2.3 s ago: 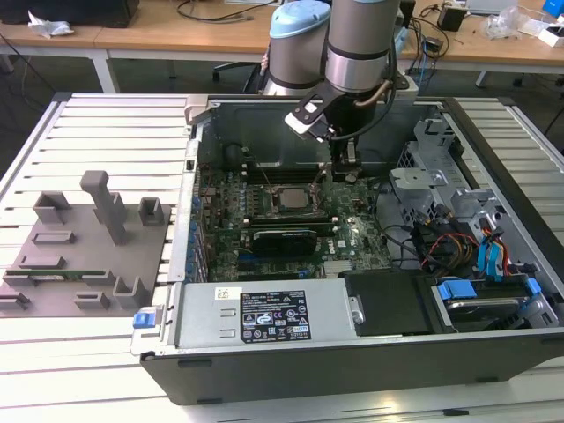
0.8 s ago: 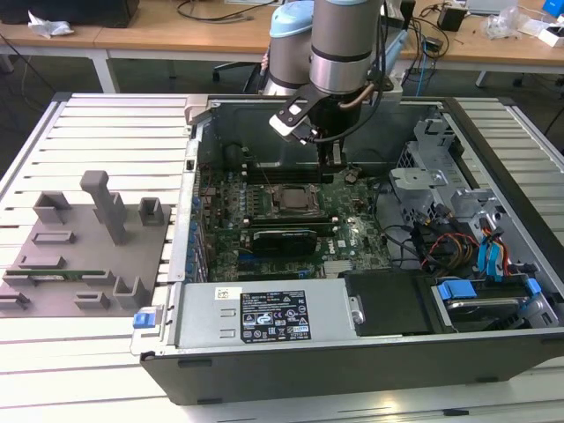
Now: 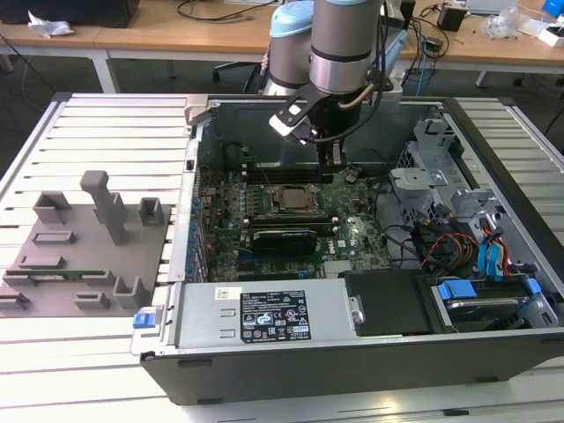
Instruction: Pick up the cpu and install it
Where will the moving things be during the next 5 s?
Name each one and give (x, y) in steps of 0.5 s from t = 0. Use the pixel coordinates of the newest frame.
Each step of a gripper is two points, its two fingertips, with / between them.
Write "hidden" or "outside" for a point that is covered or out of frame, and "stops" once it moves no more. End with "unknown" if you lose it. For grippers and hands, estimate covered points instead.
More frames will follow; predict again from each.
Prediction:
gripper: (324, 183)/(324, 182) (321, 183)/(321, 183) (313, 184)/(313, 184) (312, 184)/(312, 184) (305, 185)/(305, 185) stops

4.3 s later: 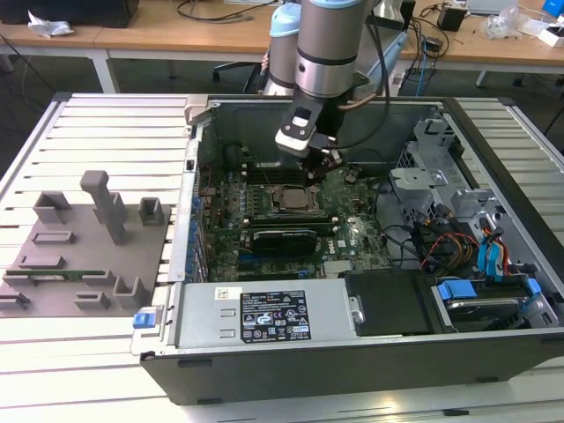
gripper: (307, 186)/(307, 185) (308, 186)/(307, 185) (308, 186)/(308, 186) (309, 186)/(309, 186) (309, 186)/(309, 186) (309, 186)/(309, 186) (310, 187)/(309, 186) (304, 188)/(304, 188) (300, 191)/(300, 191) (294, 193)/(293, 193) (285, 194)/(285, 194)

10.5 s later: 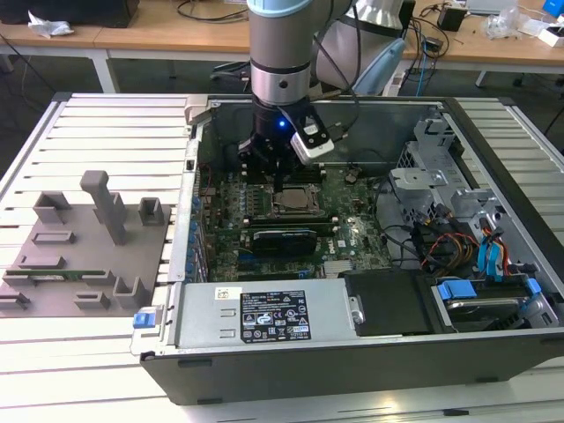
gripper: (278, 190)/(278, 190) (281, 190)/(281, 190) (293, 191)/(293, 191) (298, 191)/(298, 191) (298, 194)/(298, 194) (299, 190)/(299, 190) (299, 189)/(299, 189) (299, 188)/(299, 189) (299, 188)/(299, 188) (299, 186)/(299, 186) (300, 180)/(300, 180)

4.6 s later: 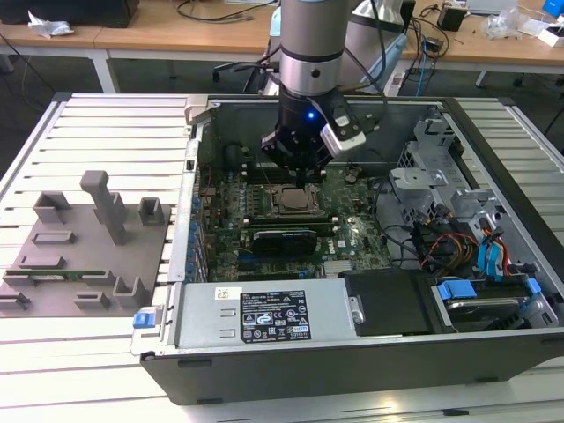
gripper: (300, 185)/(299, 185) (301, 178)/(300, 178) (300, 176)/(300, 176) (290, 176)/(290, 176) (280, 175)/(279, 175) (268, 174)/(267, 174) (262, 173)/(262, 173) (262, 174)/(261, 174) (255, 173)/(255, 173) (252, 167)/(252, 167) (249, 160)/(249, 160)

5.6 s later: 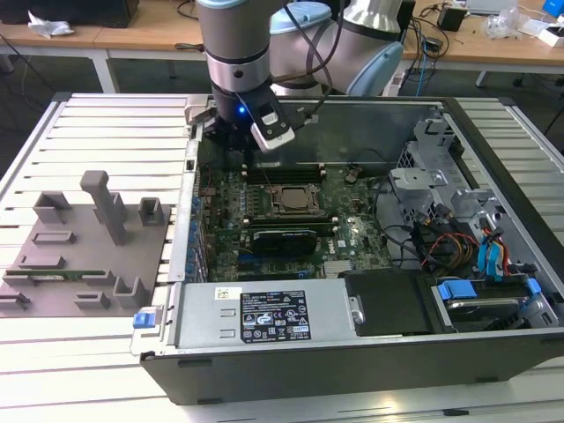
thin metal socket lever: (264, 174) (270, 174) (276, 175) (281, 176) (287, 177) stops
gripper: (249, 162)/(249, 162) (252, 164)/(251, 164) (258, 164)/(258, 164) (269, 165)/(269, 165) (272, 166)/(272, 166) (273, 169)/(273, 169) (283, 172)/(283, 172) (285, 174)/(285, 174) (288, 175)/(288, 175) (292, 177)/(292, 177) (294, 176)/(293, 176)

